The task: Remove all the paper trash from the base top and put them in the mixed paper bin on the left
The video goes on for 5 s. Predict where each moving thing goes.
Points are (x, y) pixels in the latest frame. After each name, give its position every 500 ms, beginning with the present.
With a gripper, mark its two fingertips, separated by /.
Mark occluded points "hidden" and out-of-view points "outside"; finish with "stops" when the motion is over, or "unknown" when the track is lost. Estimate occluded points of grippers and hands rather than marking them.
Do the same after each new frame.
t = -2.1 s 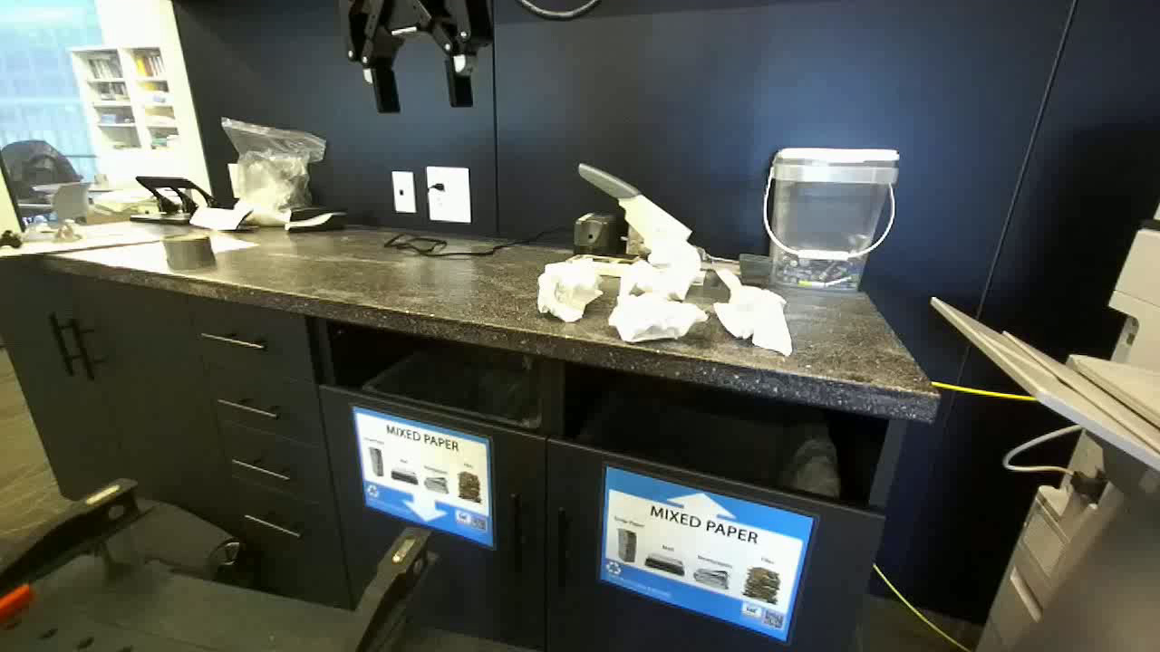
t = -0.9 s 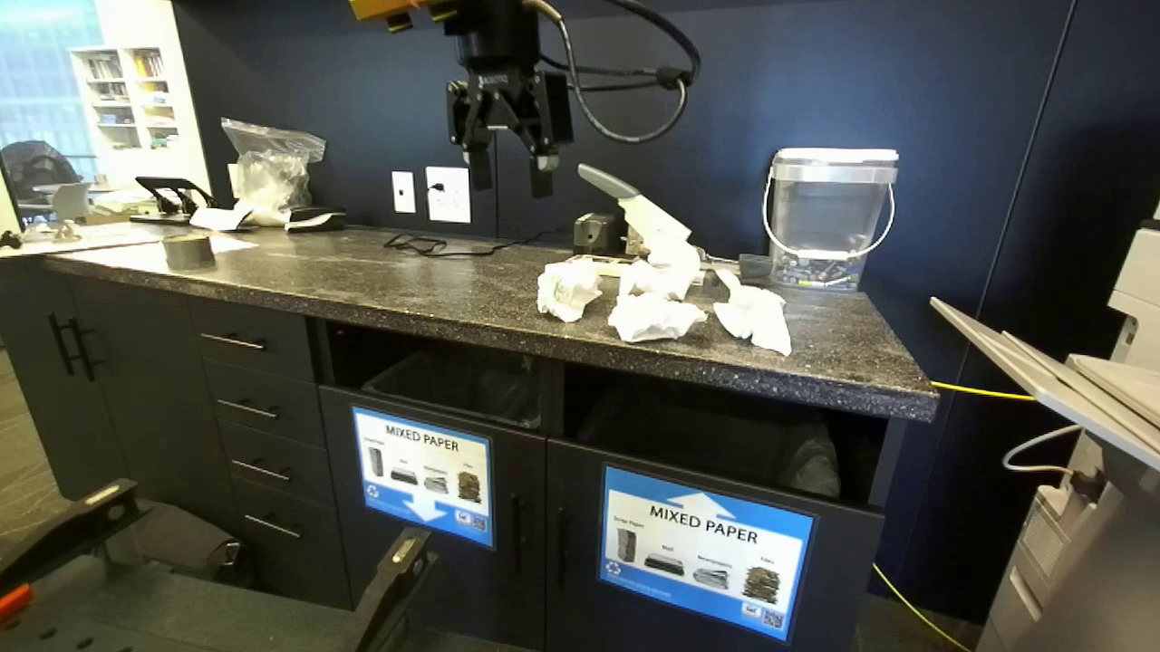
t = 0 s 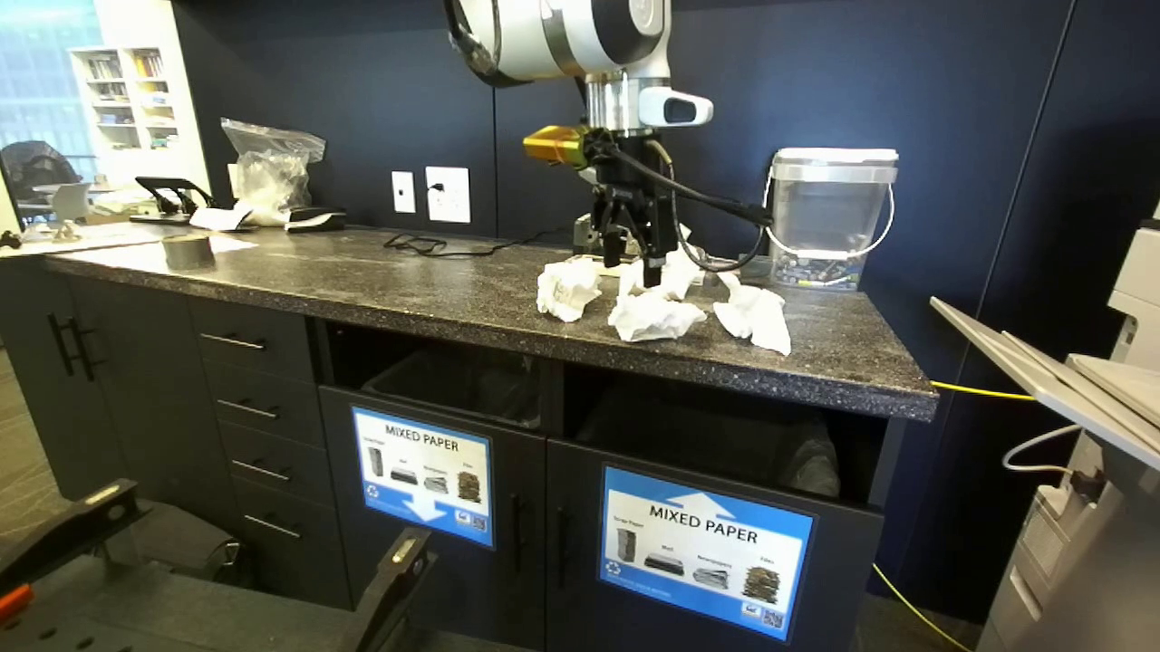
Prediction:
crumpled white paper ball: (656, 317) (656, 317) (656, 315) (654, 315) (649, 316) (638, 318) (617, 322) (587, 351) (563, 386) (565, 413) (577, 439)
gripper: (654, 284)/(616, 267) (670, 307)/(639, 289) (674, 326)/(647, 308) (673, 337)/(652, 323) (663, 330)/(656, 326) (653, 332)/(645, 330) (630, 335)/(619, 333) (600, 361)/(587, 359) (576, 391)/(563, 389) (565, 418)/(552, 417) (582, 432)/(570, 430)

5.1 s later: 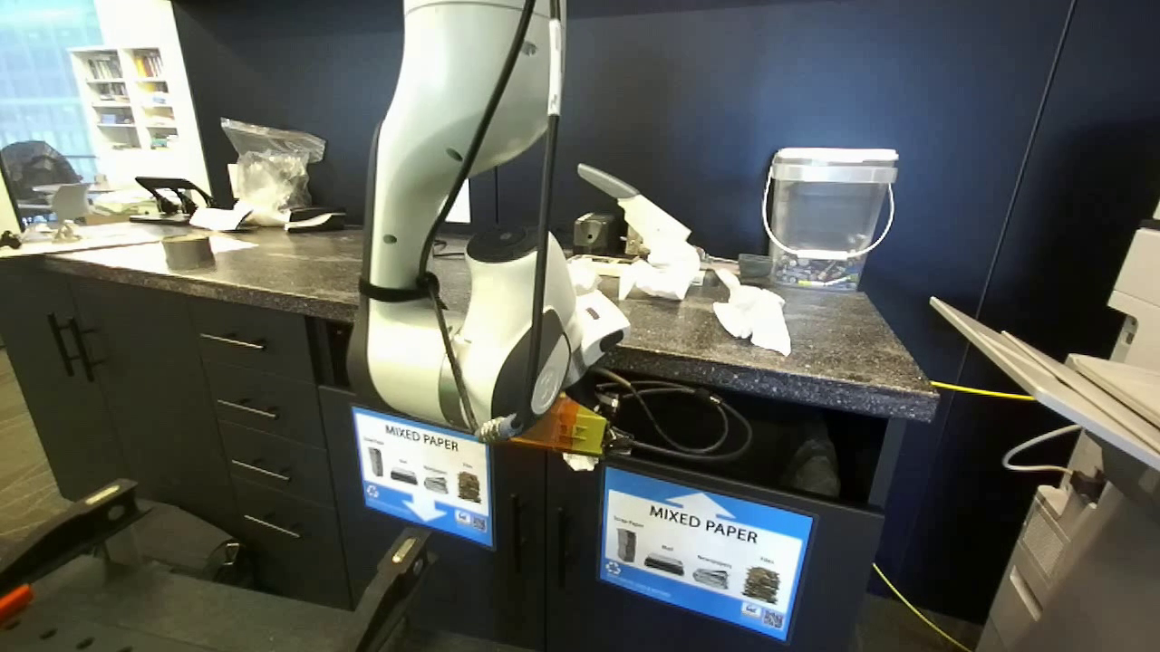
crumpled white paper ball: (578, 442) hidden hidden hidden hidden hidden hidden hidden hidden (609, 432) hidden
gripper: (587, 432)/(574, 431) (614, 429)/(602, 428) (626, 421)/(616, 420) (630, 421)/(620, 420) (635, 423)/(614, 422) (652, 424)/(602, 422) (655, 422)/(602, 420) (655, 398)/(600, 397) (649, 404)/(594, 405) (647, 409)/(589, 413) (642, 389)/(583, 395)

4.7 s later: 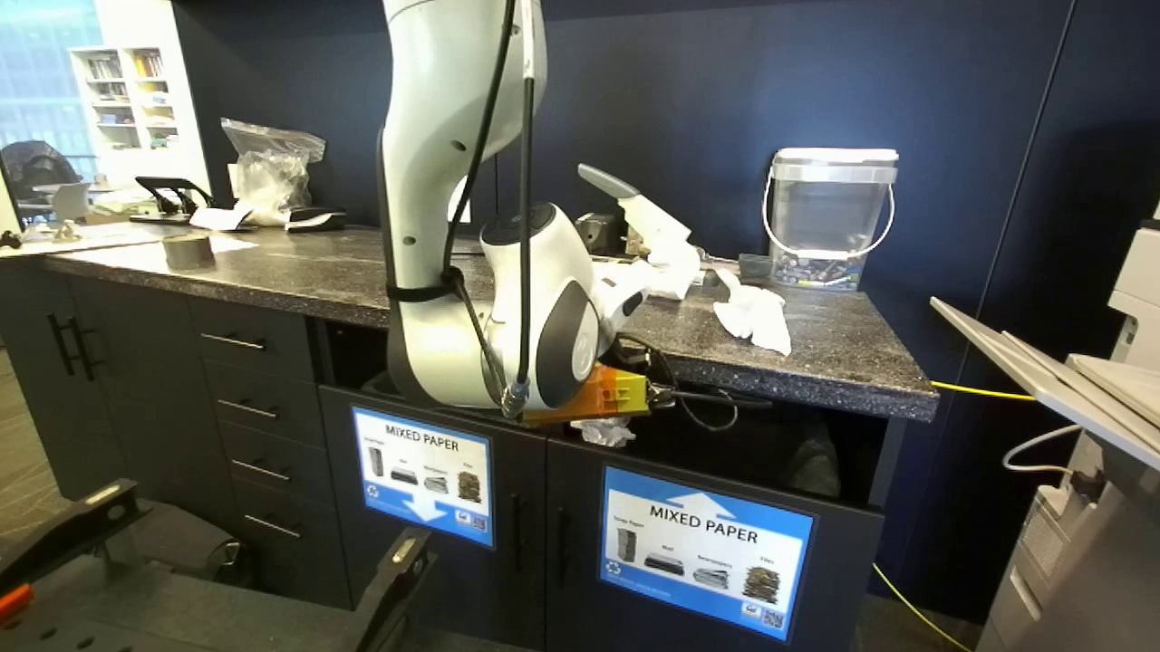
gripper: (645, 397)/(585, 403) (641, 390)/(582, 395) (635, 391)/(574, 396) (627, 336)/(562, 335) (636, 236)/(578, 233) (615, 236)/(561, 228) (591, 262)/(539, 257) (597, 269)/(544, 270) (609, 257)/(556, 264) (619, 248)/(568, 255) (615, 248)/(572, 254)

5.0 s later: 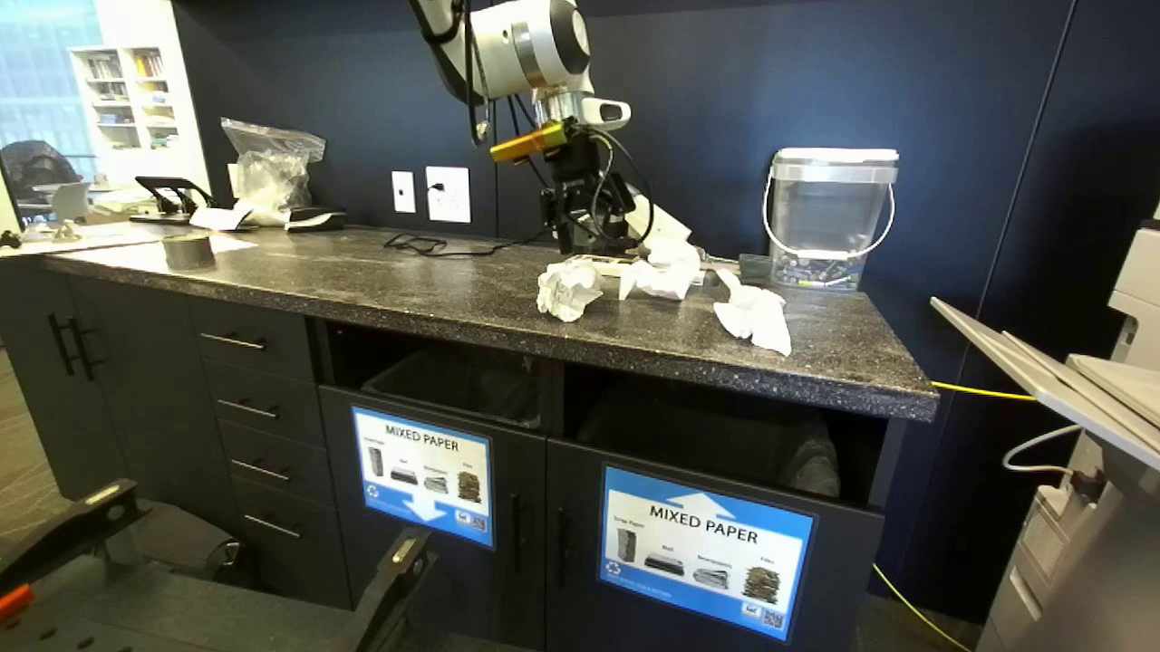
crumpled white paper ball: (569, 290) (569, 290) (565, 292) (553, 295) (553, 293) (555, 294) (582, 299) (609, 304) (631, 316) (621, 329) (611, 362)
gripper: (615, 248)/(572, 254) (601, 268)/(565, 267) (599, 304)/(568, 296) (589, 321)/(561, 310) (580, 321)/(558, 311) (567, 317)/(561, 314) (570, 316)/(564, 314) (614, 322)/(606, 321) (654, 338)/(645, 337) (643, 347)/(633, 346) (611, 362)/(601, 361)

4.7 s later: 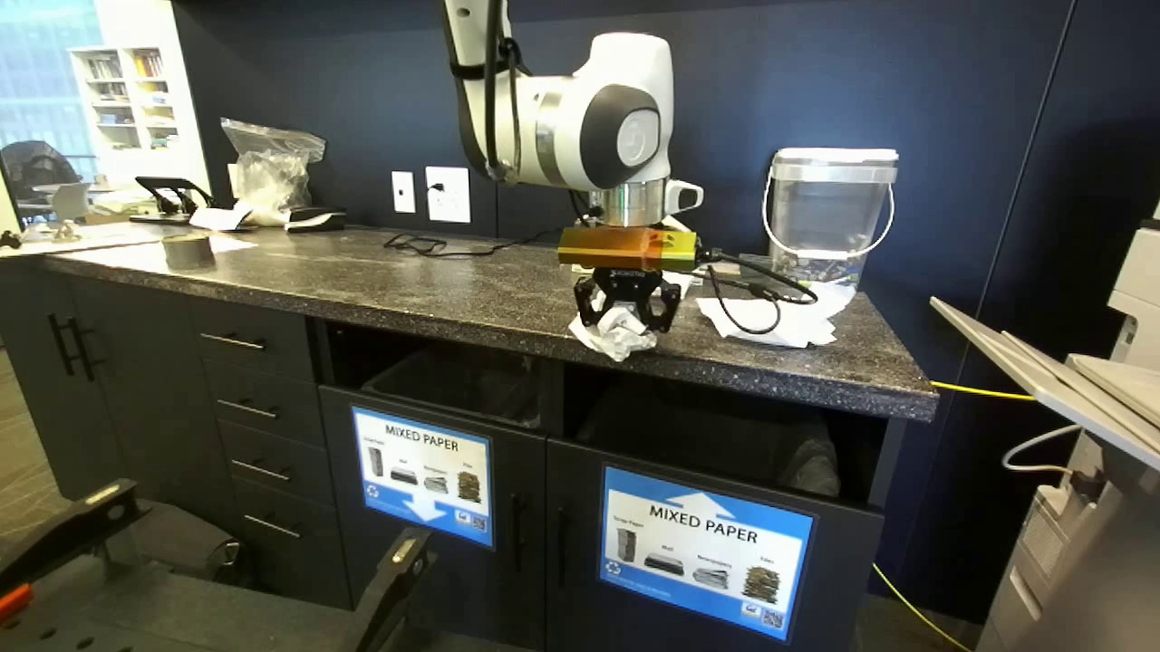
crumpled white paper ball: (614, 333) (610, 376) (605, 419) (605, 449) hidden hidden hidden hidden (643, 435) (672, 442) hidden
gripper: (633, 350)/(623, 349) (598, 370)/(588, 369) (581, 415)/(571, 414) (616, 438)/(607, 438) (627, 411)/(618, 412) (639, 420)/(630, 420) (641, 420)/(634, 421) (655, 421)/(621, 422) (672, 419)/(620, 422) (705, 423)/(652, 425) (672, 420)/(619, 417)

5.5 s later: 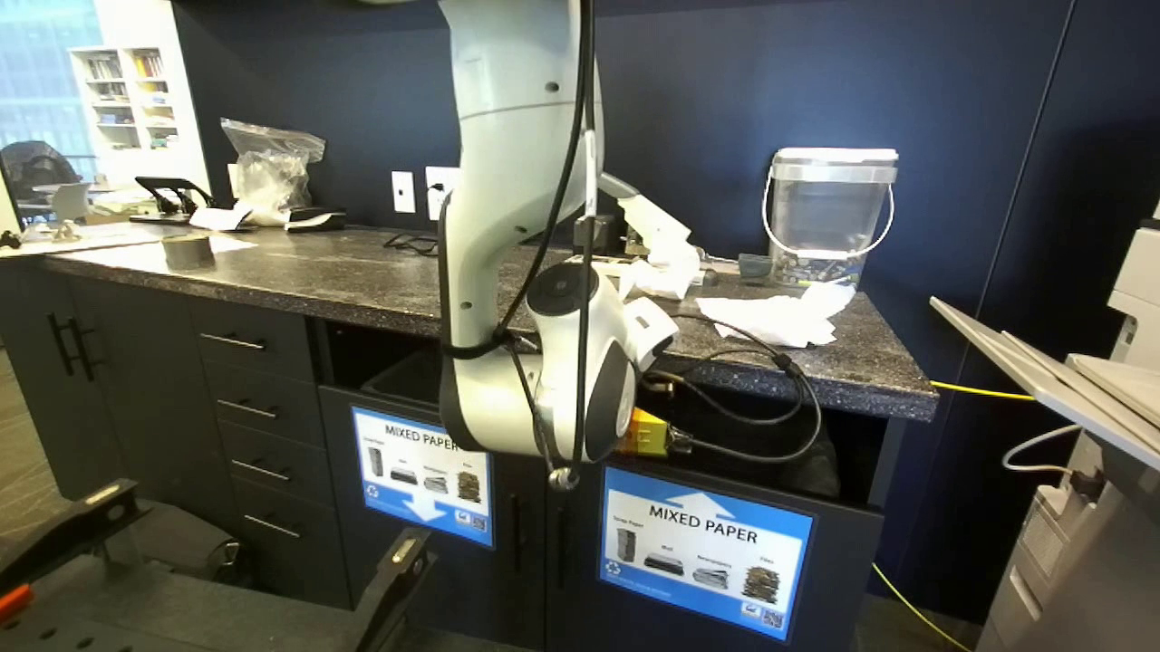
gripper: (664, 411)/(608, 408) (665, 393)/(603, 390) (691, 289)/(623, 290) (706, 209)/(643, 208) (681, 221)/(630, 213) (675, 240)/(628, 230) (680, 267)/(634, 257) (687, 288)/(642, 279) (687, 294)/(648, 285) (676, 291)/(661, 289) (660, 294)/(654, 293)

